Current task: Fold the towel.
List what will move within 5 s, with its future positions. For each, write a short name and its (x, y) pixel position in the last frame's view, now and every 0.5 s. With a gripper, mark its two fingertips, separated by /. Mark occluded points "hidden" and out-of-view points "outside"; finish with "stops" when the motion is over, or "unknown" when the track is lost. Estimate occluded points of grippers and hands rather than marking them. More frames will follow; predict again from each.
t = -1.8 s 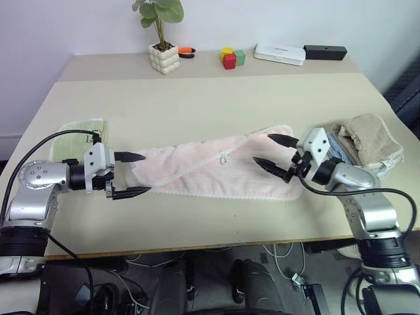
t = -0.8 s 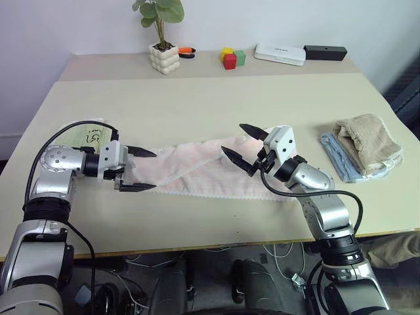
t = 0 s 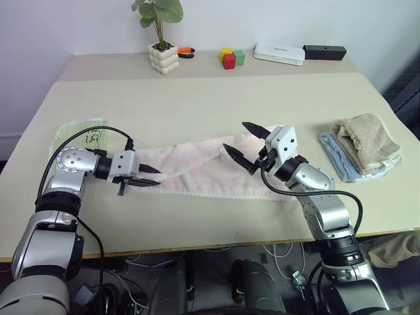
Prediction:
pink towel: (223, 167) (223, 166) (222, 167) (218, 158) (214, 146) (210, 135) (211, 80) (205, 140) (206, 169) (206, 161) (198, 158)
left gripper: (161, 173)/(161, 183) (152, 161)/(159, 168) (152, 171)/(159, 177) (150, 152)/(157, 156) (149, 123)/(154, 126) (147, 94)/(152, 96) (131, 78)/(134, 81) (124, 150)/(128, 156) (115, 184)/(120, 192) (113, 157)/(121, 163) (115, 143)/(123, 148)
right gripper: (241, 122)/(222, 144) (267, 108)/(247, 130) (284, 104)/(273, 129) (285, 96)/(278, 115) (283, 85)/(278, 97) (281, 75)/(278, 79) (293, 77)/(292, 81) (289, 150)/(291, 156) (304, 192)/(303, 197) (295, 157)/(295, 163) (281, 138)/(282, 142)

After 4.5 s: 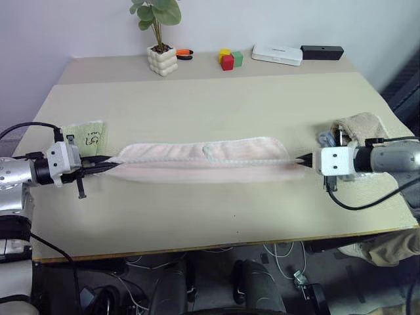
pink towel: (206, 161) (198, 158) (199, 157) (200, 155) (200, 155) (200, 155) (199, 155) (199, 156) (199, 156) (199, 156) (205, 154)
left gripper: (113, 157)/(121, 163) (115, 143)/(123, 148) (121, 144)/(129, 149) (126, 142)/(135, 152) (125, 114)/(133, 121) (167, 128)/(172, 126) (150, 135)/(154, 132) (152, 118)/(169, 126) (165, 131)/(175, 152) (167, 135)/(176, 158) (163, 133)/(174, 156)
right gripper: (295, 157)/(295, 163) (281, 138)/(282, 142) (278, 137)/(278, 141) (279, 132)/(276, 144) (297, 101)/(291, 110) (255, 123)/(250, 121) (264, 138)/(260, 134) (285, 144)/(281, 136) (283, 159)/(280, 151) (278, 154)/(275, 148) (292, 148)/(290, 144)

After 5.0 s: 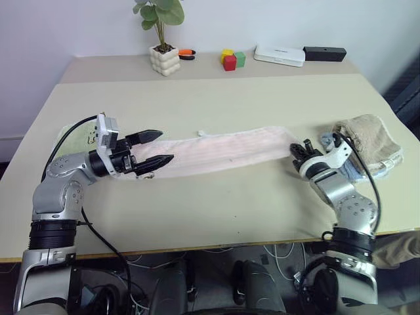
pink towel: (205, 154) (212, 156) (206, 157) (198, 157) (196, 158) (196, 158) (196, 158) (196, 158) (197, 157) (210, 153) (226, 150)
left gripper: (163, 133)/(174, 156) (162, 129)/(173, 152) (157, 133)/(170, 156) (153, 136)/(167, 159) (156, 135)/(169, 157) (162, 152)/(175, 166) (165, 169)/(176, 171) (151, 175)/(156, 168) (145, 166)/(149, 160) (173, 141)/(177, 137) (225, 140)/(229, 138)
right gripper: (292, 148)/(290, 144) (273, 145)/(270, 142) (235, 155)/(232, 153) (207, 162)/(200, 169) (211, 118)/(193, 135) (216, 133)/(204, 145) (223, 141)/(209, 153) (236, 120)/(221, 144) (239, 116)/(224, 140) (267, 131)/(255, 159) (297, 136)/(282, 164)

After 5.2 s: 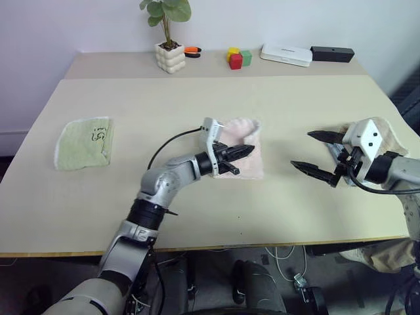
pink towel: (233, 150) (234, 152) (233, 153) (232, 155) (231, 157) (230, 156) (230, 156) (230, 156) (239, 156) (230, 145) (190, 120)
left gripper: (250, 148)/(255, 146) (255, 162)/(273, 175) (246, 155)/(258, 164) (235, 147)/(243, 149) (224, 140)/(229, 137) (203, 113)/(226, 112) (185, 139)/(192, 137) (203, 157)/(210, 154) (220, 162)/(226, 158) (217, 153)/(222, 150) (183, 128)/(187, 123)
right gripper: (307, 133)/(290, 161) (310, 122)/(289, 151) (287, 126)/(271, 146) (266, 136)/(256, 145) (251, 144)/(245, 145) (261, 135)/(255, 134) (289, 98)/(261, 112) (275, 119)/(256, 142) (280, 133)/(267, 160) (289, 132)/(277, 160) (290, 126)/(279, 155)

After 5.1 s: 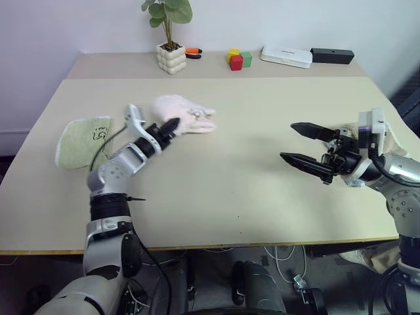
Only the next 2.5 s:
pink towel: (182, 116) (110, 81) (59, 98) (70, 133) stops
left gripper: (176, 123)/(180, 118) (111, 87)/(114, 81) (60, 102)/(62, 95) (75, 153)/(77, 146) (99, 152)/(104, 142) (134, 169)/(148, 163)
right gripper: (290, 125)/(280, 154) (273, 125)/(264, 153) (272, 128)/(264, 154) (269, 127)/(262, 155) (268, 126)/(260, 154) (270, 123)/(262, 149)

